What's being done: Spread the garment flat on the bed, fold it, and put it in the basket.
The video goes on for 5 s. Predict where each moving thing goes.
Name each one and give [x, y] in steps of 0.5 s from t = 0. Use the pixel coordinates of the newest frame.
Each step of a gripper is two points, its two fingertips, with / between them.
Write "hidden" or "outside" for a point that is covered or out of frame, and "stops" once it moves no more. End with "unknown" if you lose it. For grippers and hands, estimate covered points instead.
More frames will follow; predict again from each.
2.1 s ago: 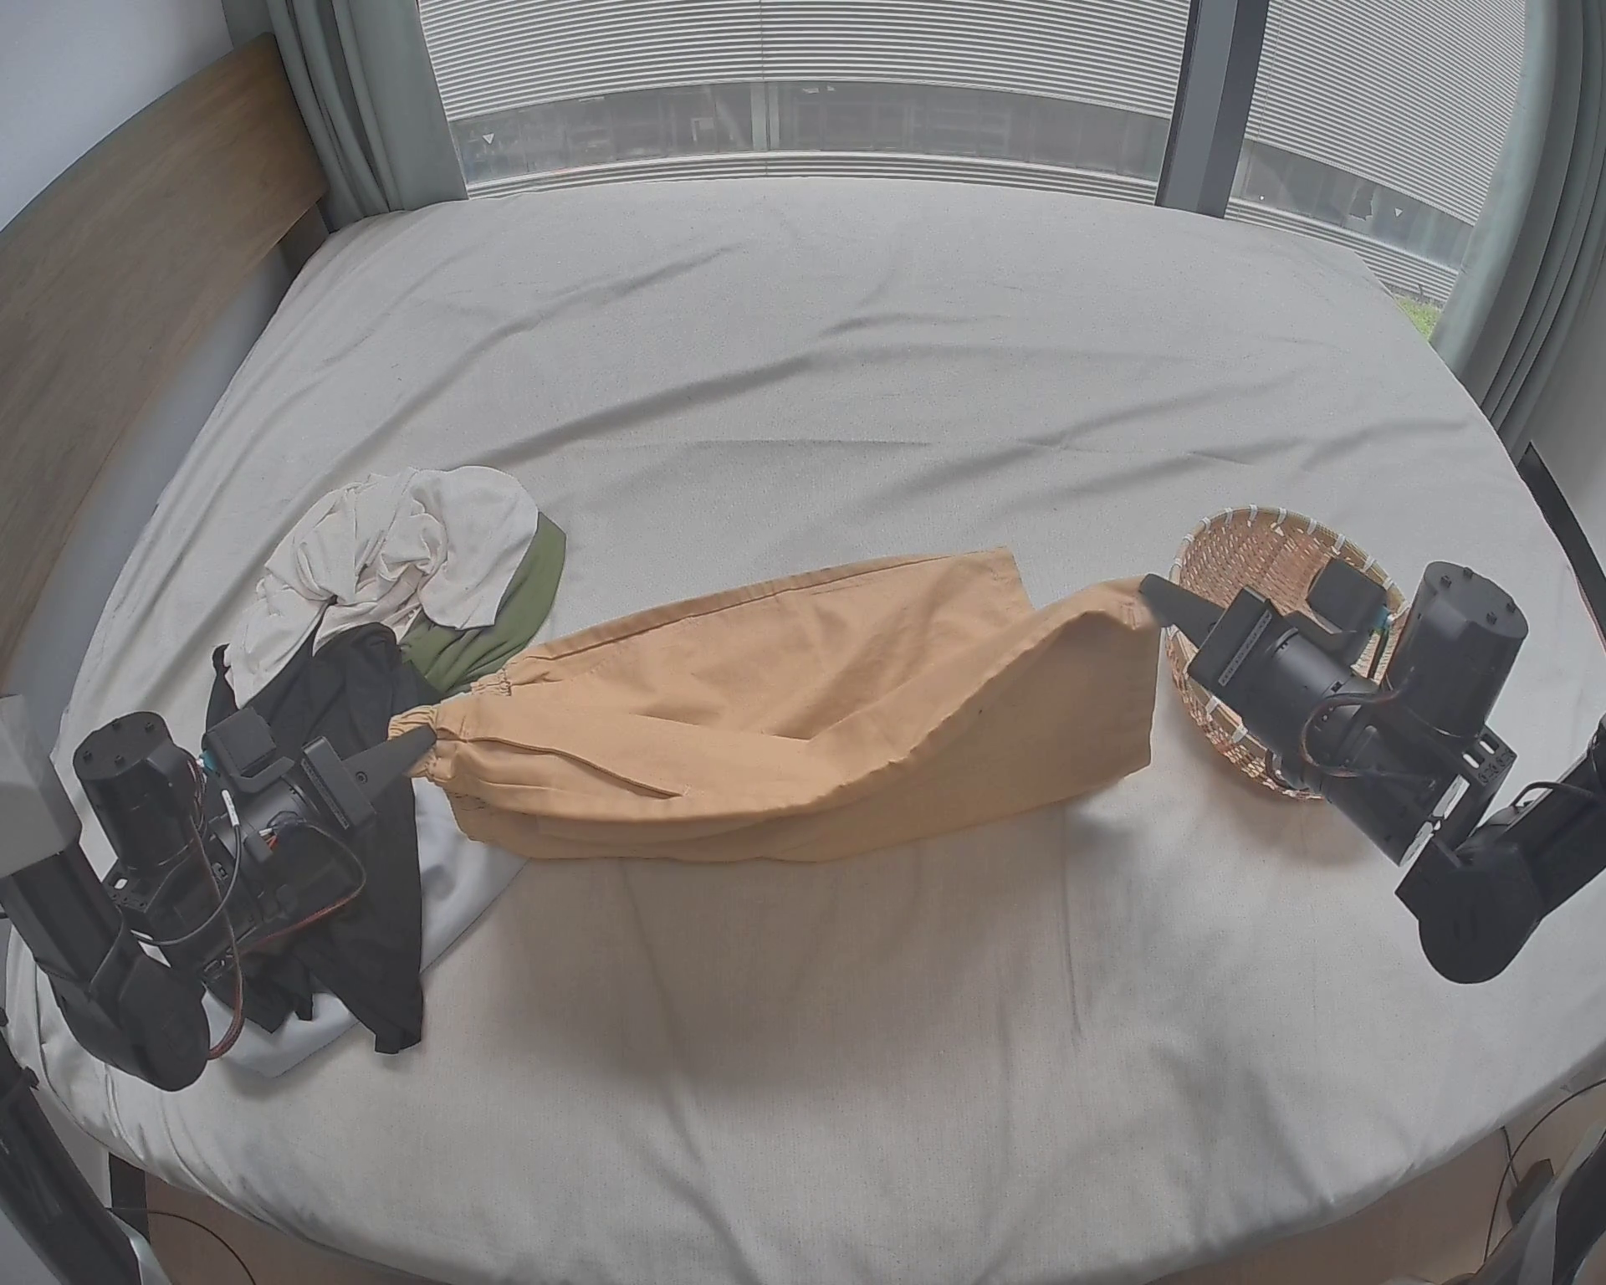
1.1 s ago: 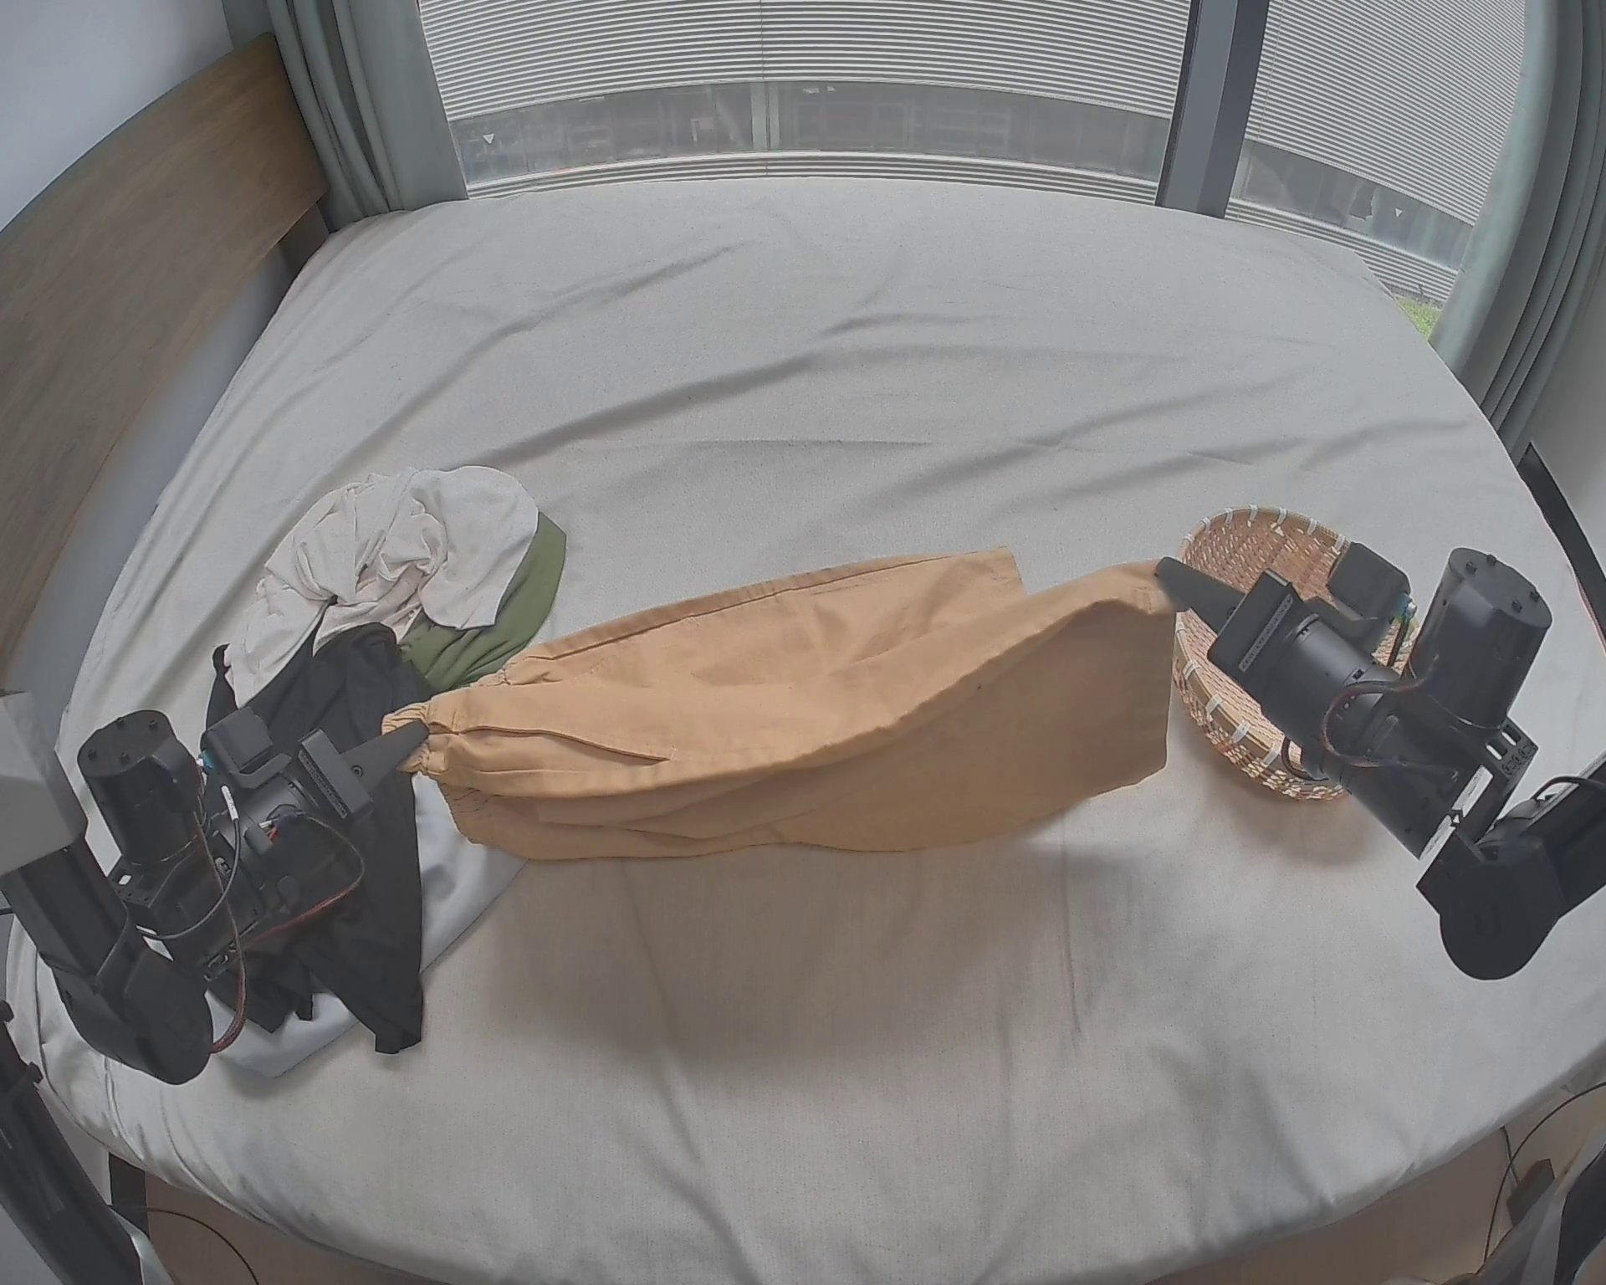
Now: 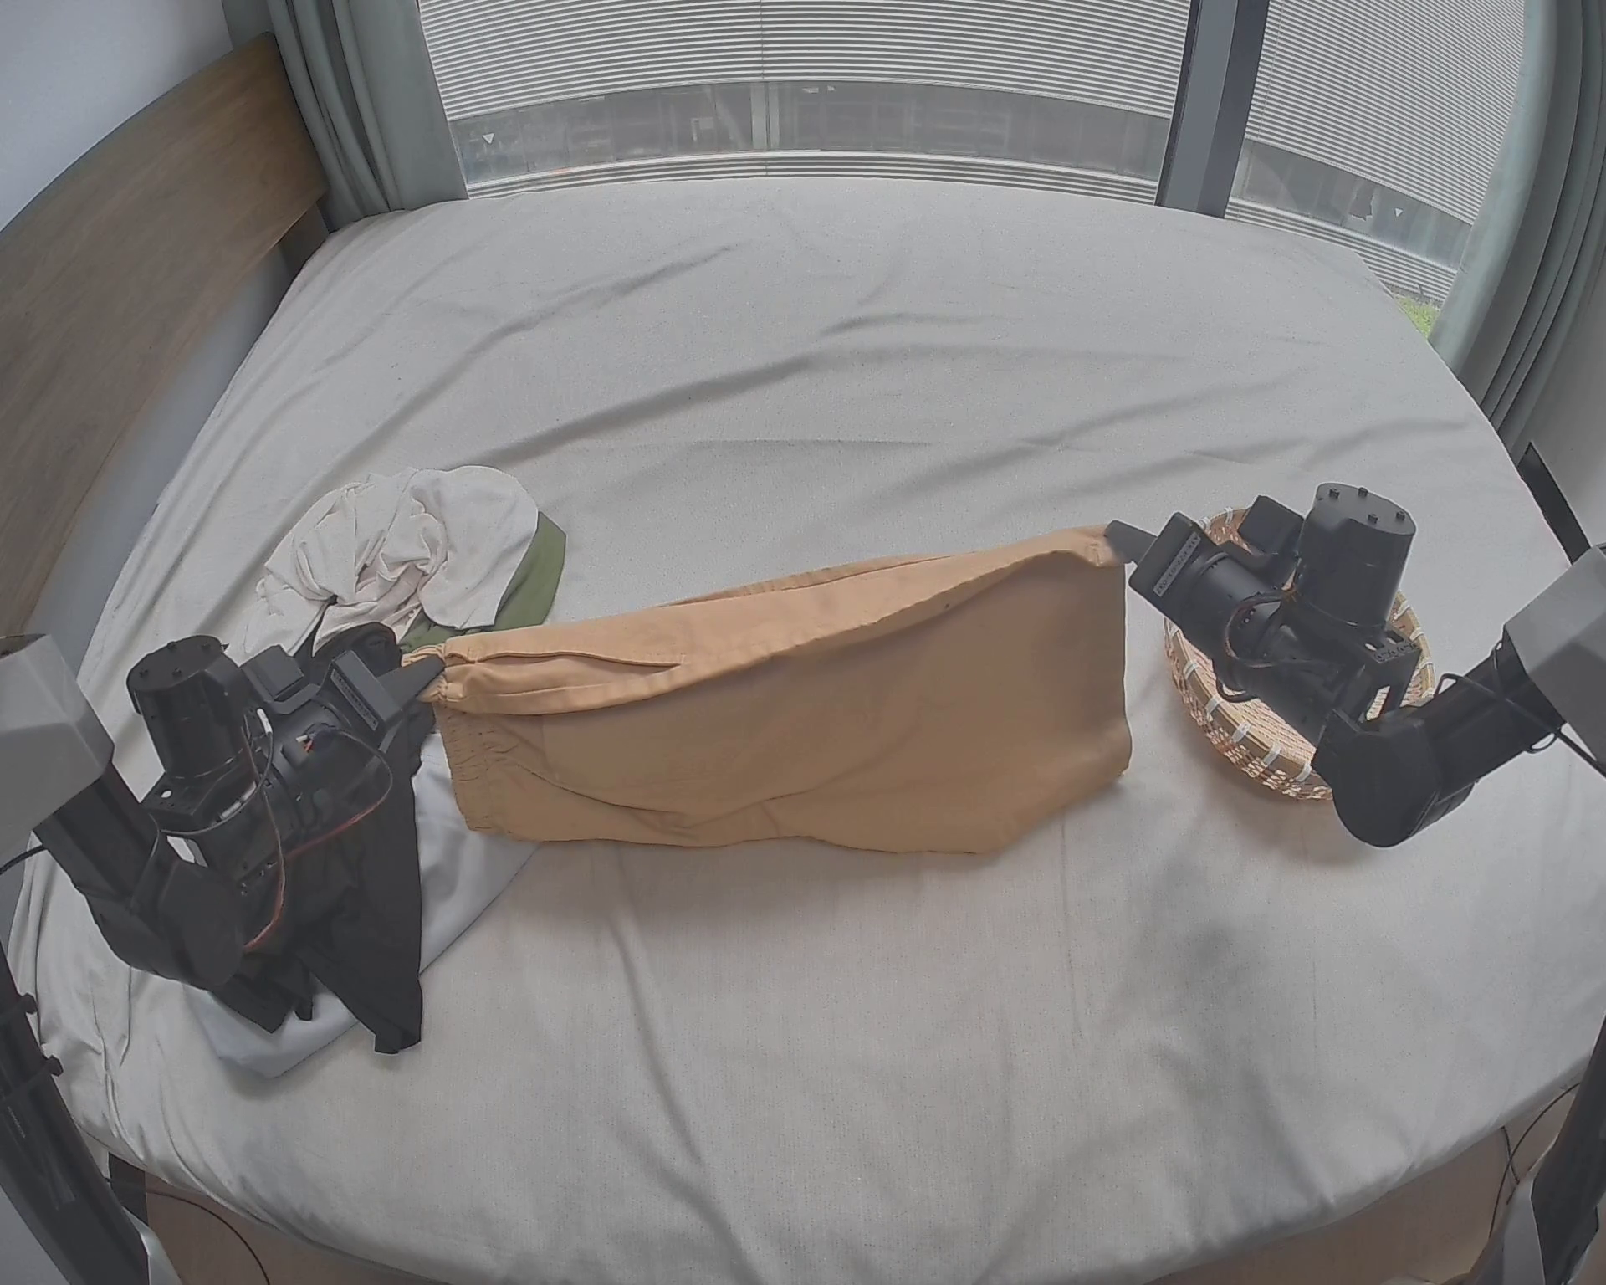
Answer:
tan shorts: [798, 700] [795, 710] [793, 718] [793, 718] [793, 718] [804, 725] [833, 745] [861, 764] [883, 780] [894, 790] [903, 798]
robot's left gripper: [432, 665]/[436, 659] [437, 680]/[468, 626] [425, 705]/[471, 626] [476, 832]/[545, 793] [484, 849]/[555, 816] [477, 845]/[547, 812] [458, 841]/[530, 805] [437, 838]/[505, 799] [486, 872]/[559, 837] [530, 888]/[604, 856] [574, 861]/[649, 830]
robot's right gripper: [1117, 518]/[1121, 522] [1082, 501]/[1130, 542] [1071, 562]/[1142, 621] [1081, 751]/[1148, 813] [1034, 765]/[1099, 824] [988, 706]/[1051, 765] [1023, 748]/[1026, 751] [1071, 775]/[1075, 778] [1160, 807]/[1164, 811] [1130, 804]/[1200, 854] [1149, 801]/[1217, 850]

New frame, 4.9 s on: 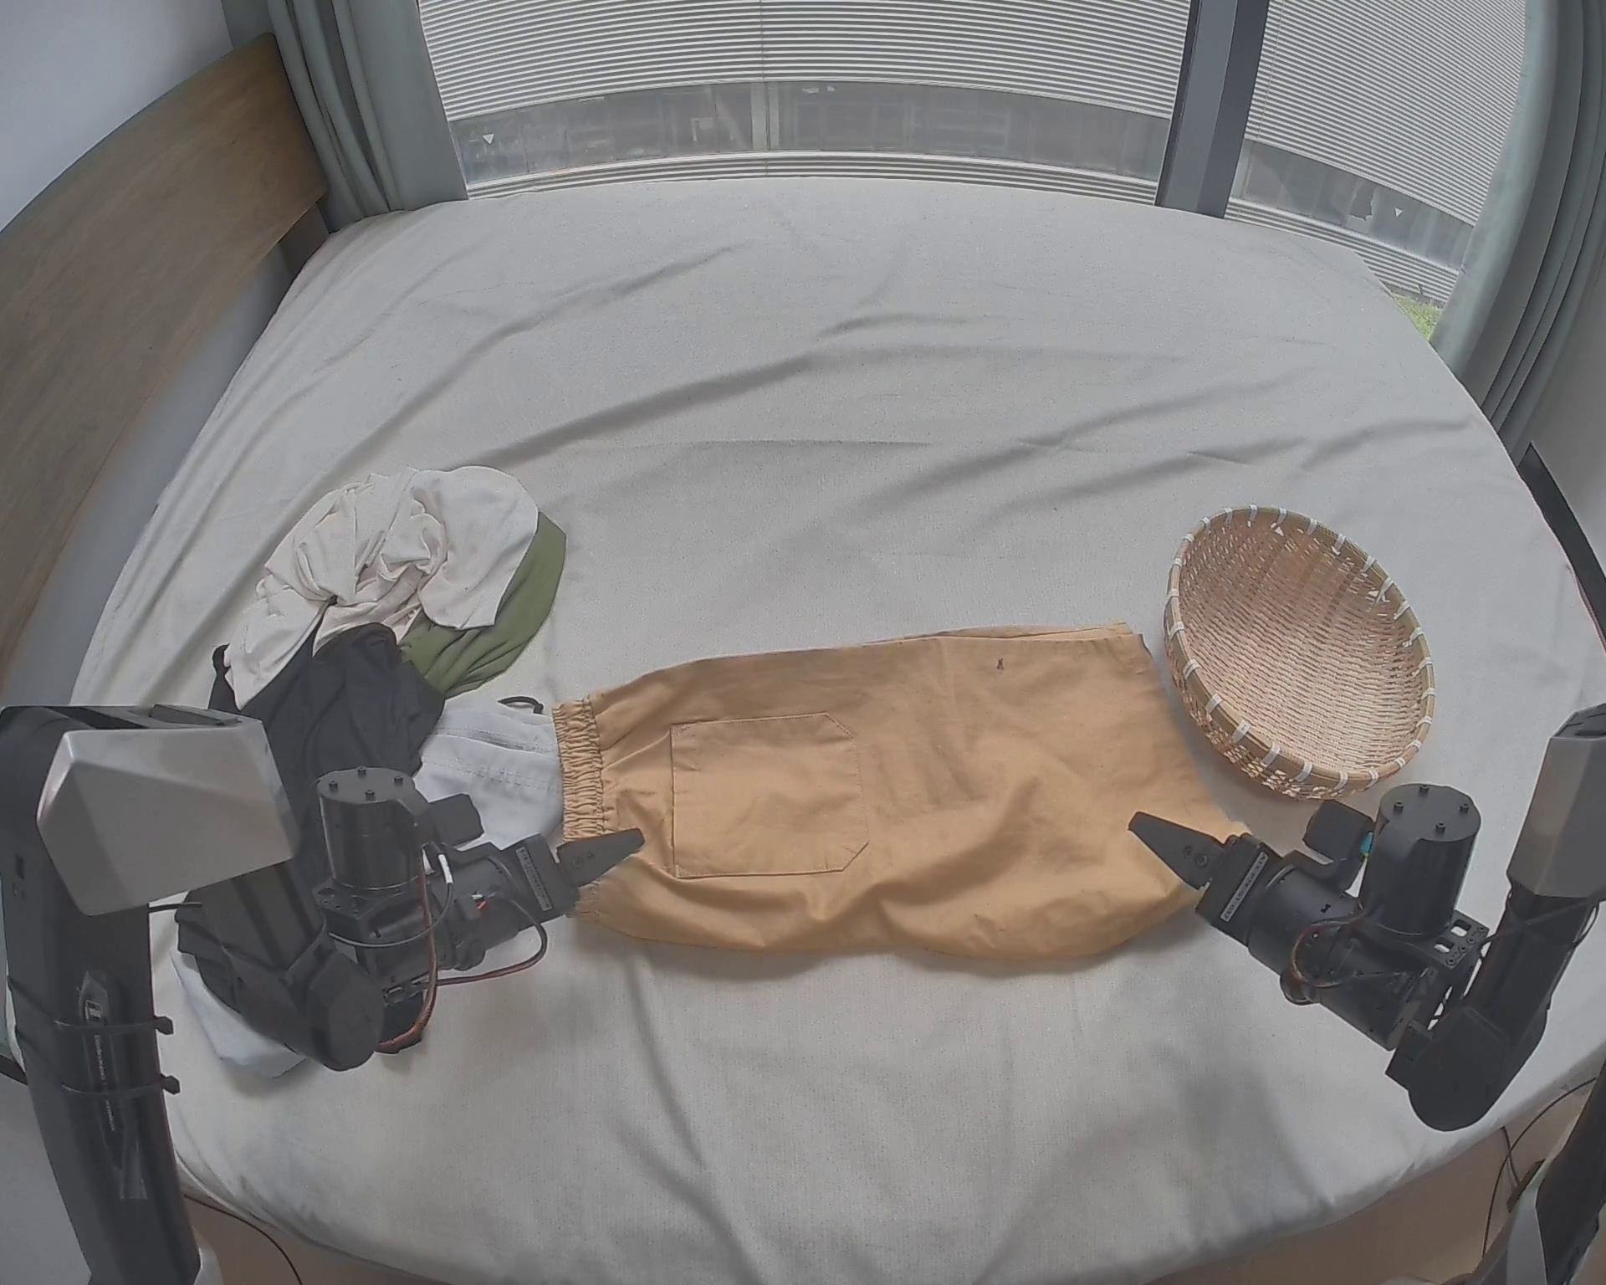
tan shorts: [903, 798] [903, 798] [855, 806] [795, 816] [735, 826] [761, 831] [810, 835] [858, 838] stops
robot's left gripper: [566, 866]/[641, 835] [617, 838]/[687, 800] [631, 814]/[641, 808] [477, 801]/[486, 793] [463, 806]/[472, 800] [690, 771]/[703, 767] [852, 784]/[866, 782] [875, 795]/[896, 792] [833, 787]/[941, 769] [686, 833]/[791, 810] [553, 844]/[645, 819]
robot's right gripper: [1144, 809]/[1213, 857] [1162, 787]/[1228, 838] [1163, 789]/[1229, 840] [1153, 792]/[1219, 841] [1122, 800]/[1191, 847] [1116, 802]/[1185, 849] [1108, 802]/[1175, 851] [1099, 806]/[1168, 854] [1092, 821]/[1162, 867] [1047, 877]/[1123, 916] [1006, 884]/[1083, 923]

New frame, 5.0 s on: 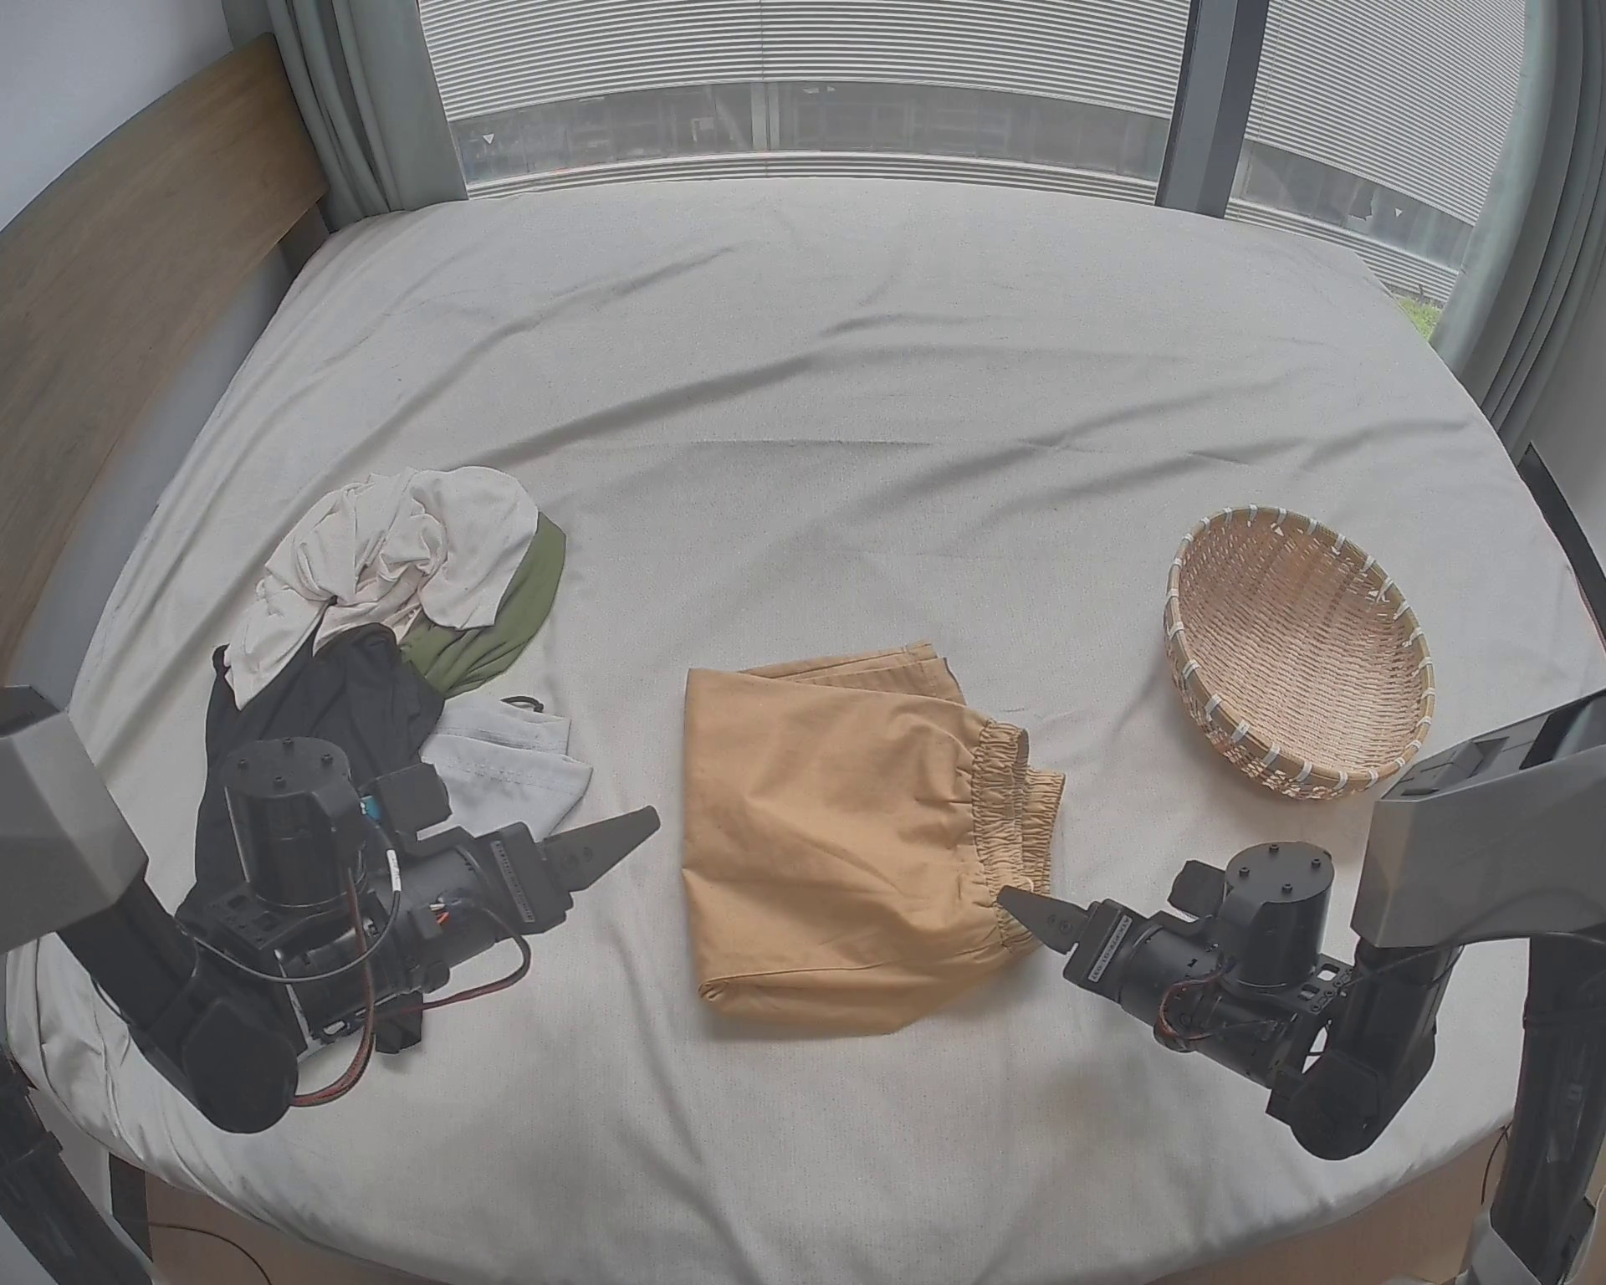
tan shorts: [861, 841] [861, 841] [861, 841] [859, 838] [877, 820] [924, 780] [971, 733] [1068, 632] [1202, 578] [1265, 579] [1299, 658]
robot's left gripper: [553, 844]/[645, 819] [508, 851]/[596, 823] [504, 856]/[591, 829] [467, 897]/[553, 880] [468, 905]/[552, 893] [469, 893]/[554, 882] [433, 868]/[516, 863] [369, 805]/[446, 811] [352, 808]/[441, 839] [347, 845]/[435, 879] [342, 845]/[429, 880]
robot's right gripper: [1006, 884]/[1083, 923] [973, 884]/[1051, 922] [943, 865]/[1021, 902] [945, 878]/[961, 886] [961, 786]/[974, 795] [978, 707]/[992, 715] [1020, 631]/[1035, 640] [1134, 522]/[1148, 534] [1292, 460]/[1304, 474] [1351, 500]/[1364, 517] [1312, 604]/[1378, 652]

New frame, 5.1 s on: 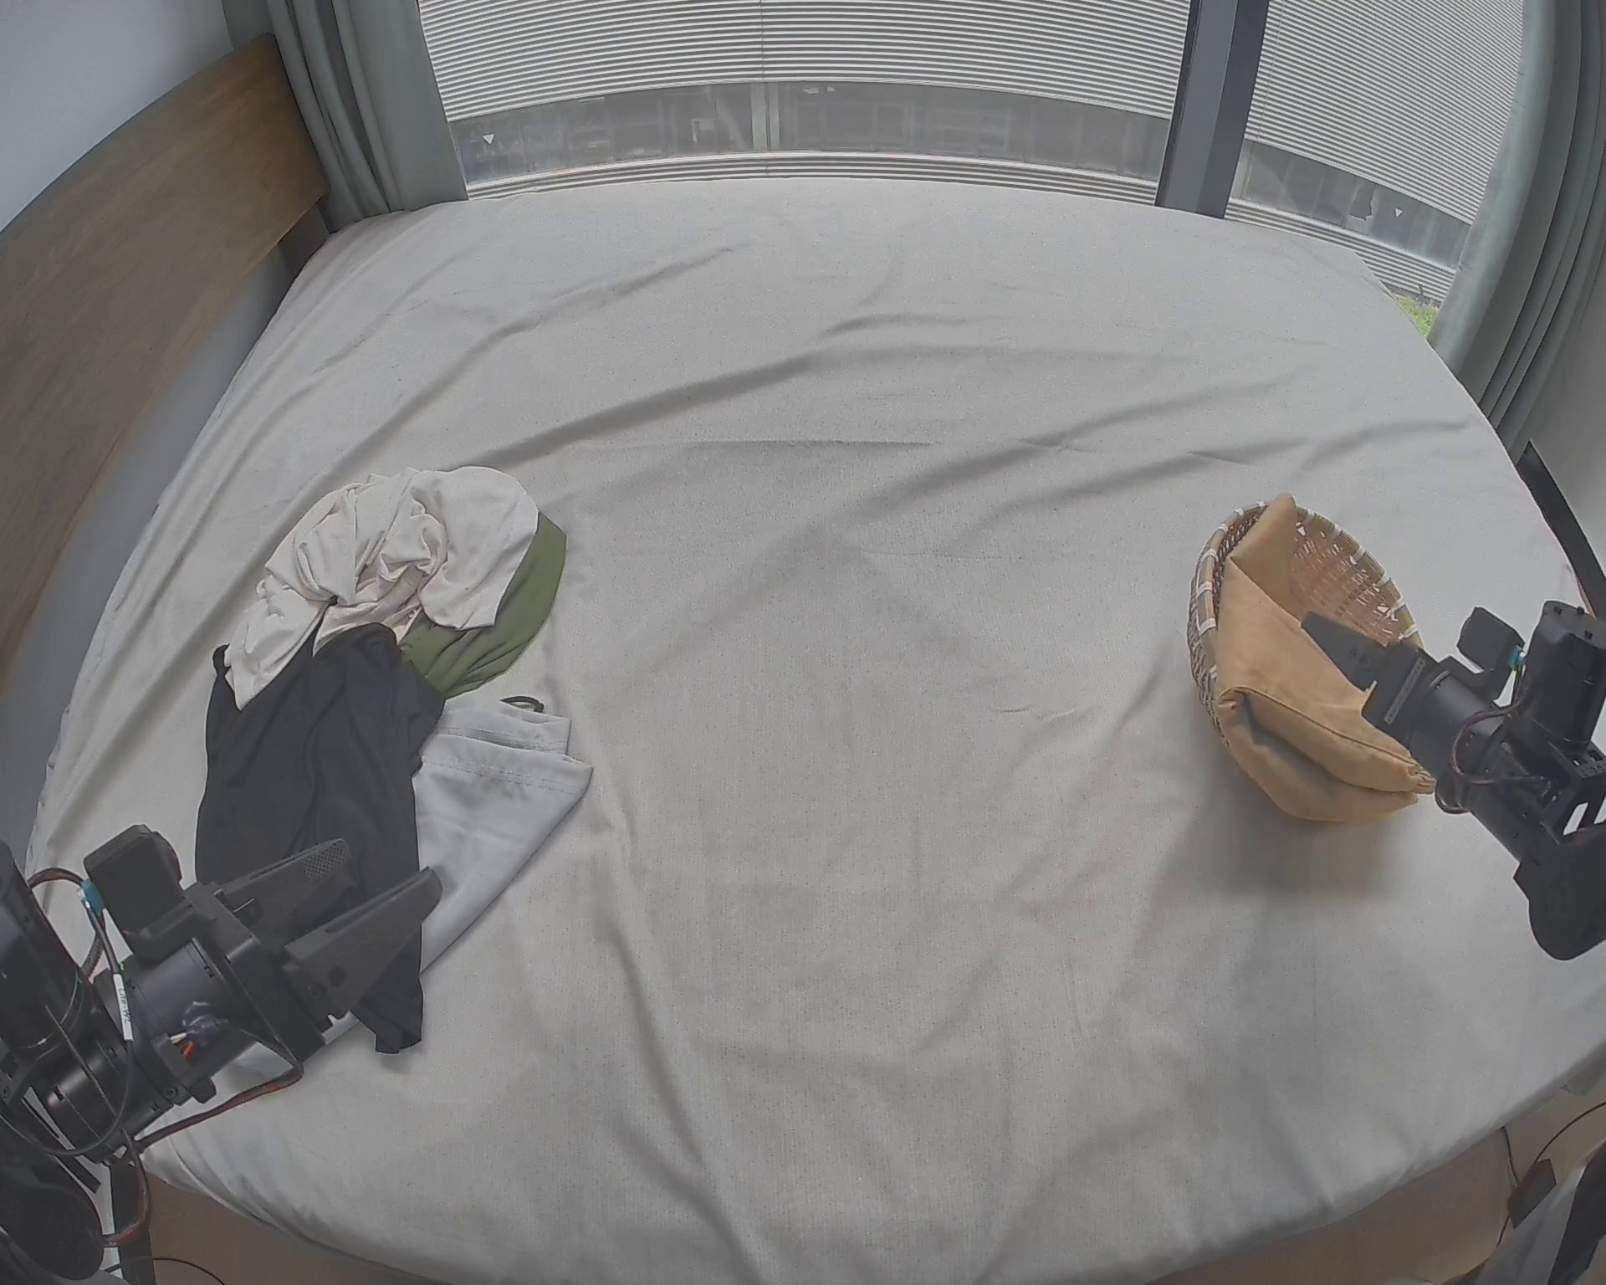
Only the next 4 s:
robot's left gripper: [343, 846]/[430, 881] [366, 896]/[453, 950] [266, 1064]/[346, 1160] [200, 1140]/[279, 1260] [171, 1123]/[254, 1235] [111, 1079]/[211, 1158] [75, 1059]/[184, 1128] [68, 1070]/[190, 1144] [74, 1075]/[188, 1142]
robot's right gripper: [1315, 619]/[1382, 664] [1222, 716]/[1299, 714] [1294, 887]/[1354, 825] [1466, 988]/[1519, 925] [1502, 1058]/[1586, 1004] [1505, 1068]/[1592, 1015] [1520, 1065]/[1602, 1012] stops

